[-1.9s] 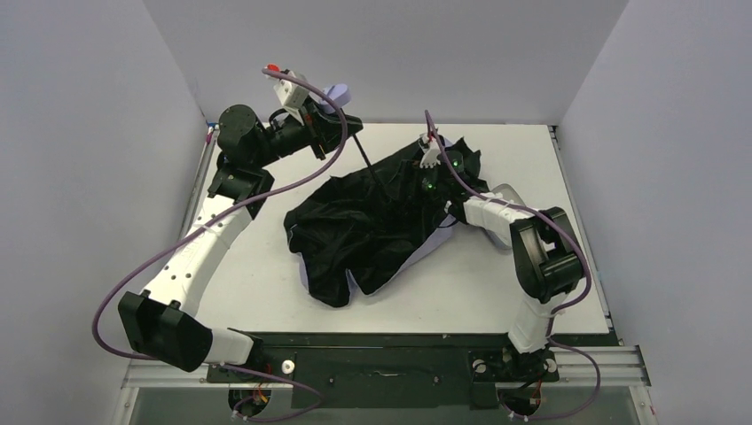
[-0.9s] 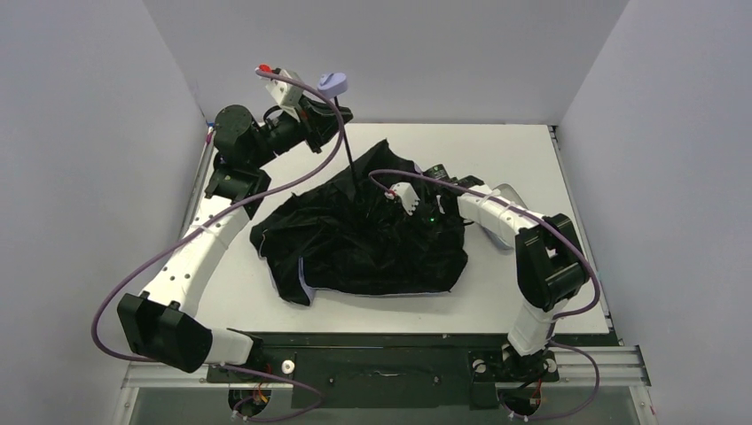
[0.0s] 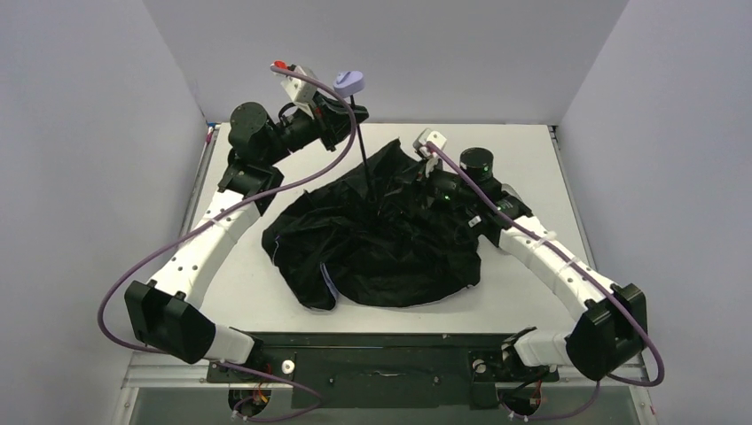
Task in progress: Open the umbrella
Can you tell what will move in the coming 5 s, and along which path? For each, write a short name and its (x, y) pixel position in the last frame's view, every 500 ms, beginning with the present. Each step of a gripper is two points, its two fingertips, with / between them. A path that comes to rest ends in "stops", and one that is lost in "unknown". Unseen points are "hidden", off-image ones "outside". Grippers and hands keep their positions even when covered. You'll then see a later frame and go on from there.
lavender umbrella with black lining: (370, 228) (373, 232) (376, 233) (376, 233) (366, 232) (359, 222) (357, 224) (353, 222) (349, 213) (343, 203) (342, 202)
robot's left gripper: (368, 110)/(368, 110) (373, 111)/(378, 117) (325, 162)/(334, 168) (379, 209)/(380, 209) (366, 240)/(367, 239) (348, 178)/(357, 186) (369, 165)/(374, 171) (376, 167)/(378, 170) (373, 155)/(377, 159) (369, 151)/(376, 158) (360, 165)/(365, 172)
robot's right gripper: (385, 195)/(400, 177) (354, 163)/(354, 162) (365, 148)/(365, 148) (364, 146)/(364, 146) (364, 129)/(364, 129) (361, 129)/(361, 129) (358, 131)/(358, 131) (359, 126)/(360, 126) (365, 112)/(365, 112) (368, 108)/(368, 108) (365, 105)/(365, 105)

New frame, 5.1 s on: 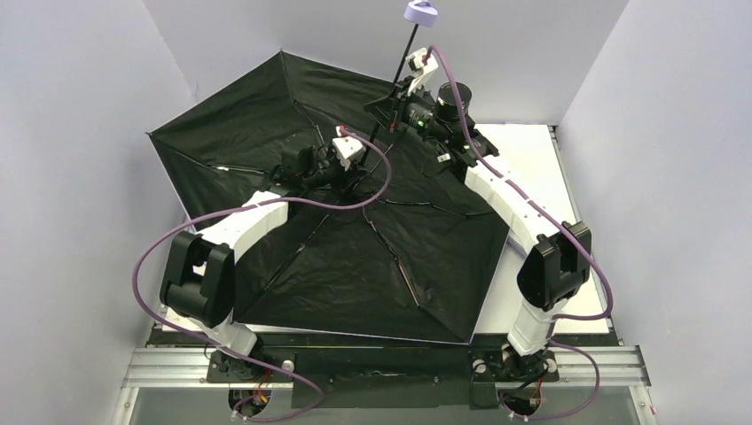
lavender umbrella with black lining: (343, 202) (322, 190) (291, 165) (286, 136) (320, 122) (326, 127) (322, 127) (320, 125) (322, 118) (320, 109) (313, 101)
robot's left gripper: (364, 169)/(365, 170) (347, 168)/(348, 169) (331, 147)/(332, 148) (328, 113)/(329, 114) (339, 114)/(339, 114) (345, 114)/(345, 114) (343, 108)/(343, 109) (339, 107)/(338, 107) (344, 101)/(344, 101) (341, 86)/(341, 87) (331, 77)/(330, 78)
robot's right gripper: (365, 104)/(365, 104) (368, 114)/(379, 106) (411, 149)/(430, 139) (461, 142)/(483, 139) (419, 170)/(437, 158) (393, 230)/(408, 217) (410, 267)/(413, 263) (418, 272)/(418, 272) (420, 266)/(420, 266) (420, 258)/(421, 257) (420, 241)/(421, 240)

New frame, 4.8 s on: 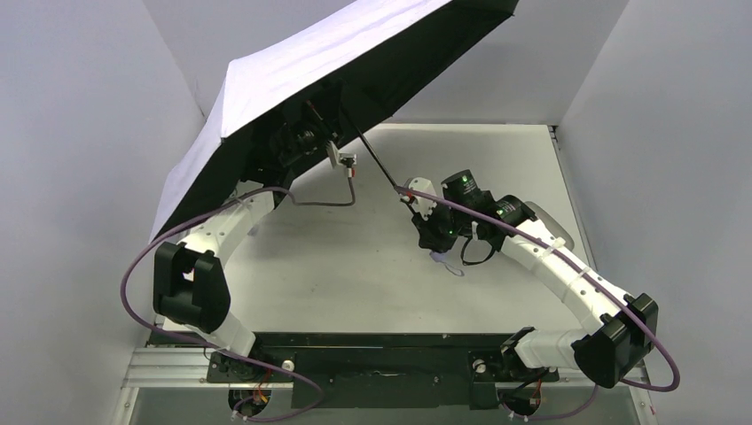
lavender umbrella with black lining: (317, 103) (306, 97) (299, 92) (297, 92) (295, 100) (308, 111) (321, 121) (402, 104) (411, 129) (398, 172) (396, 184)
robot's left gripper: (336, 80)/(335, 82) (319, 71)/(319, 72) (319, 67)/(319, 69) (313, 71)/(312, 73) (313, 75)/(313, 77) (334, 96)/(334, 97) (336, 102)/(335, 105) (337, 141)/(340, 161) (309, 213)/(317, 244) (305, 259)/(309, 293) (299, 259)/(306, 292)
robot's right gripper: (421, 248)/(421, 247) (416, 230)/(417, 229) (418, 224)/(418, 223) (410, 225)/(411, 223) (411, 228)/(412, 226) (412, 272)/(416, 257) (396, 249)/(396, 249) (397, 228)/(397, 228) (391, 250)/(391, 250) (389, 263)/(403, 258) (413, 250)/(436, 237)

